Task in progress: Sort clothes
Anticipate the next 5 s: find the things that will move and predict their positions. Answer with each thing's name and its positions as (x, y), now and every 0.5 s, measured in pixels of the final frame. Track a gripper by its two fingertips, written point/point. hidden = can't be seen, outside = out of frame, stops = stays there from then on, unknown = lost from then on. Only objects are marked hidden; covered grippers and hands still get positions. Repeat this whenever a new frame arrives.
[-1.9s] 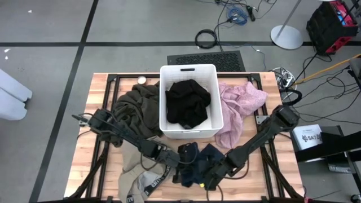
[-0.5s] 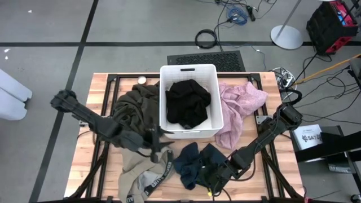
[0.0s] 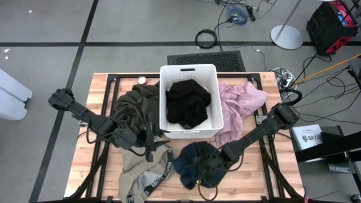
dark blue garment: (199, 164) (203, 163) (201, 166) (201, 166) (201, 166) (200, 166) (192, 162) (194, 127) (186, 106) (181, 106) (180, 110)
robot's right gripper: (194, 168)/(193, 160) (197, 161)/(198, 154) (193, 163)/(194, 156) (193, 163)/(194, 156) (195, 159)/(195, 159) (193, 163)/(193, 162) (194, 159)/(194, 159) (212, 107)/(212, 106) (196, 87)/(196, 86) (188, 87)/(188, 86) (192, 94)/(192, 94)

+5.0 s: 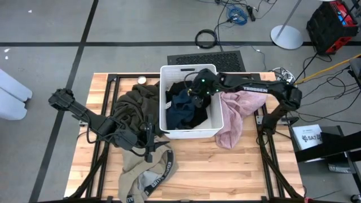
robot's left gripper: (170, 133)/(169, 142) (170, 133)/(169, 142) (170, 133)/(169, 142) (170, 134)/(169, 142) (170, 134)/(169, 143) (167, 146)/(165, 154) (170, 152)/(168, 160) (170, 156)/(167, 163) (167, 155)/(167, 162) (170, 150)/(171, 157) (172, 153)/(172, 160)
robot's right gripper: (192, 94)/(192, 94) (191, 105)/(192, 105) (189, 105)/(190, 103) (190, 94)/(193, 89) (202, 96)/(203, 90) (208, 146)/(205, 137) (208, 177)/(204, 167) (204, 172)/(201, 163) (201, 168)/(199, 159) (205, 169)/(204, 161) (228, 142)/(234, 136)

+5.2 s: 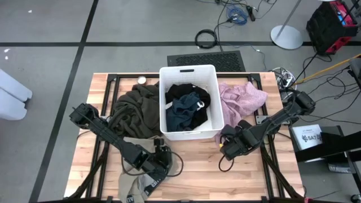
pink shirt: (237, 109) (237, 108) (237, 108) (236, 120) (227, 154) (217, 177) stops
robot's left gripper: (172, 152)/(172, 159) (172, 151)/(172, 158) (172, 151)/(172, 158) (173, 152)/(173, 159) (181, 160)/(181, 168) (184, 161)/(183, 169) (184, 163)/(184, 167) (184, 166)/(184, 166) (180, 162)/(180, 162) stops
robot's right gripper: (227, 140)/(232, 134) (228, 131)/(233, 125) (230, 125)/(231, 125) (228, 140)/(228, 140) (211, 173)/(211, 173) (196, 168)/(196, 168) (191, 169)/(191, 169) (193, 173)/(193, 169) (209, 175)/(210, 165) (192, 183)/(192, 173) (184, 182)/(188, 175)

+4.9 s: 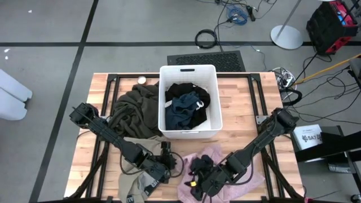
pink shirt: (217, 177) (217, 177) (217, 177) (217, 176) (215, 173) (200, 159) (179, 142) (178, 146) stops
robot's left gripper: (180, 162)/(180, 162) (180, 162)/(180, 162) (180, 163)/(180, 163) (180, 163)/(180, 163) (178, 164)/(178, 164) (163, 160)/(163, 160) (146, 128)/(146, 128) (152, 127)/(152, 127) (151, 125)/(151, 125) stops
robot's right gripper: (185, 183)/(188, 174) (191, 170)/(197, 165) (195, 162)/(202, 157) (192, 158)/(193, 157) (200, 160)/(200, 160) (204, 146)/(204, 146) (208, 117)/(208, 117) (220, 112)/(220, 112) (218, 150)/(218, 150) (228, 159)/(228, 154) (214, 158)/(213, 148)

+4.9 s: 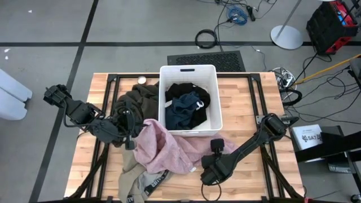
pink shirt: (178, 148) (178, 149) (178, 149) (181, 153) (186, 160) (189, 161) (188, 160) (187, 159) (187, 159) (187, 159) (184, 159)
robot's left gripper: (150, 123)/(150, 123) (150, 125)/(150, 126) (149, 127)/(149, 127) (150, 128)/(150, 129) (152, 135)/(152, 136) (157, 139)/(155, 146) (157, 149)/(153, 162) (174, 174)/(169, 185) (175, 171)/(170, 179) (174, 171)/(173, 172) (175, 167)/(175, 167)
robot's right gripper: (216, 159)/(216, 149) (211, 154)/(211, 145) (213, 154)/(213, 150) (216, 162)/(216, 162) (234, 174)/(234, 174) (236, 175)/(236, 175) (236, 175)/(236, 175) (236, 175)/(236, 175) (235, 174)/(235, 174) (235, 174)/(235, 174) (223, 163)/(223, 163)

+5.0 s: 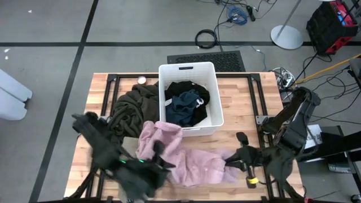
pink shirt: (184, 159) (203, 140) (208, 140) (208, 152) (199, 174) (211, 163) (210, 159) (205, 158) (199, 158) (198, 159) (197, 161)
robot's left gripper: (175, 167)/(175, 167) (155, 123)/(155, 124) (162, 111)/(162, 112) (165, 153)/(164, 154) outside (178, 172)/(178, 172) (188, 164)/(188, 164) (185, 161)/(185, 162) (185, 167)/(184, 170) (185, 166)/(183, 172) (186, 167)/(184, 173)
robot's right gripper: (223, 163)/(223, 163) (256, 124)/(256, 124) (274, 97)/(274, 97) (245, 142)/(245, 142) (236, 195)/(236, 195) (248, 155)/(248, 155) (236, 150)/(236, 150) (226, 153)/(227, 153) (218, 163)/(220, 159) (217, 175)/(219, 166) (208, 178)/(212, 172)

